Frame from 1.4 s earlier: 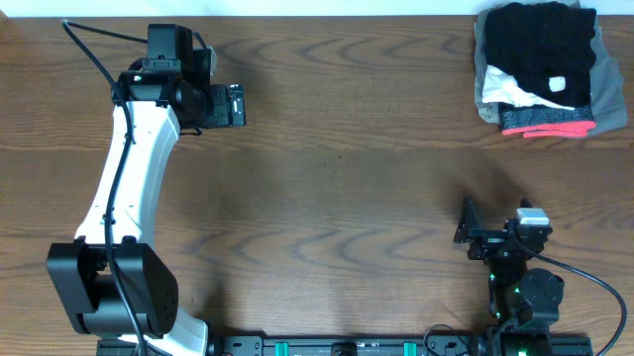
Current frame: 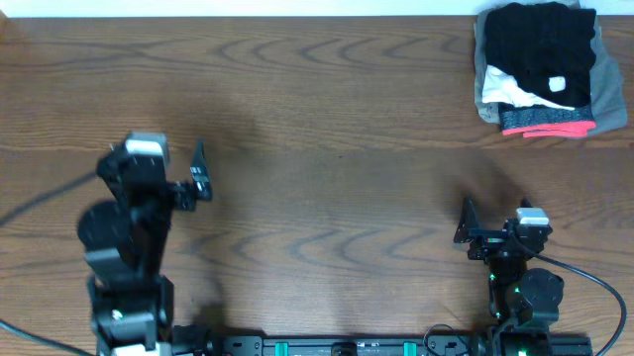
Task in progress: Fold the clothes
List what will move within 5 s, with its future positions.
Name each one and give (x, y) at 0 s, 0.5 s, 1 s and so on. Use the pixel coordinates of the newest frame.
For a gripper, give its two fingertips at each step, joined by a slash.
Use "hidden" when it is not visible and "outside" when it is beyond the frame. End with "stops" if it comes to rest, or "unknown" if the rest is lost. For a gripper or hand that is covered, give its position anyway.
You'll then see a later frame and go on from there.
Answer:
robot's left gripper: (138, 136)/(200, 141) (158, 185)/(216, 188) (167, 198)/(221, 201) stops

